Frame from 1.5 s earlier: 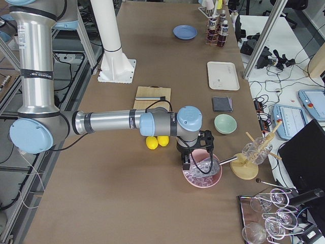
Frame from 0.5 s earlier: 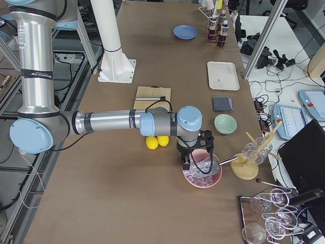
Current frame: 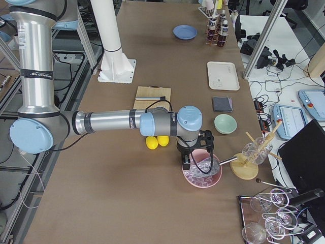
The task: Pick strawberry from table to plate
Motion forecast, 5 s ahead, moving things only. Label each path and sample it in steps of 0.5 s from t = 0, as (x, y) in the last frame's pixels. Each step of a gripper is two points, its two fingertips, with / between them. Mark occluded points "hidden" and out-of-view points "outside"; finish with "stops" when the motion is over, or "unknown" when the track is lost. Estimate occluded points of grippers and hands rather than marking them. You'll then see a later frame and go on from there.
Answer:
blue plate: (185, 32) (185, 32) (185, 32) (185, 32) (185, 32) (185, 32) (185, 32) (185, 32) (185, 32) (184, 33) (185, 42)
robot's left gripper: outside outside outside outside (189, 4)/(187, 8) (189, 18)/(187, 21) (188, 22)/(186, 25) (186, 25)/(185, 27) (186, 26)/(185, 28) stops
robot's right gripper: (183, 148)/(185, 166) (184, 148)/(186, 166) (185, 143)/(188, 161) (187, 129)/(192, 145) (188, 118)/(191, 131) (186, 113)/(190, 126) stops

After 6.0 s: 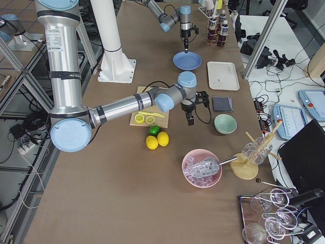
blue plate: (187, 60) (185, 66) (183, 70) stops
robot's left gripper: (185, 53)/(185, 53) (181, 61)/(181, 61) (181, 61)/(181, 62) (187, 45)/(187, 49) (190, 25)/(189, 29) (189, 13)/(187, 16) (189, 11)/(187, 15) (190, 11)/(188, 14) (190, 10)/(188, 14) (192, 2)/(190, 6) outside
robot's right gripper: (187, 112)/(190, 124) (187, 112)/(190, 125) (187, 111)/(190, 124) (189, 103)/(192, 115) (192, 101)/(194, 112) (192, 104)/(194, 114) (190, 107)/(192, 116) (189, 110)/(190, 116) (189, 111)/(190, 114) (191, 100)/(191, 104) (188, 86)/(187, 90)

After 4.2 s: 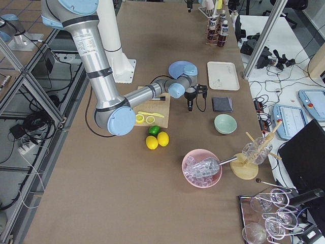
robot's left gripper: (191, 9)/(189, 12) outside/(190, 0) outside outside outside outside outside outside outside outside outside
robot's right gripper: (190, 107)/(190, 111) (191, 95)/(191, 98) (184, 78)/(184, 82) (182, 68)/(181, 71) (184, 69)/(183, 72) (184, 70)/(184, 73) (183, 70)/(182, 73) (184, 68)/(182, 75) (191, 65)/(190, 73) (198, 75)/(199, 84) (199, 102)/(204, 113)

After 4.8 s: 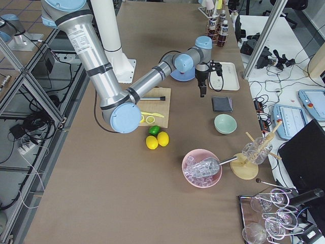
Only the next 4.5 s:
robot's right gripper: (200, 87)/(202, 97) (196, 119)/(202, 132) (181, 148)/(187, 164) (173, 159)/(177, 176) (175, 157)/(179, 174) (176, 153)/(178, 171) stops

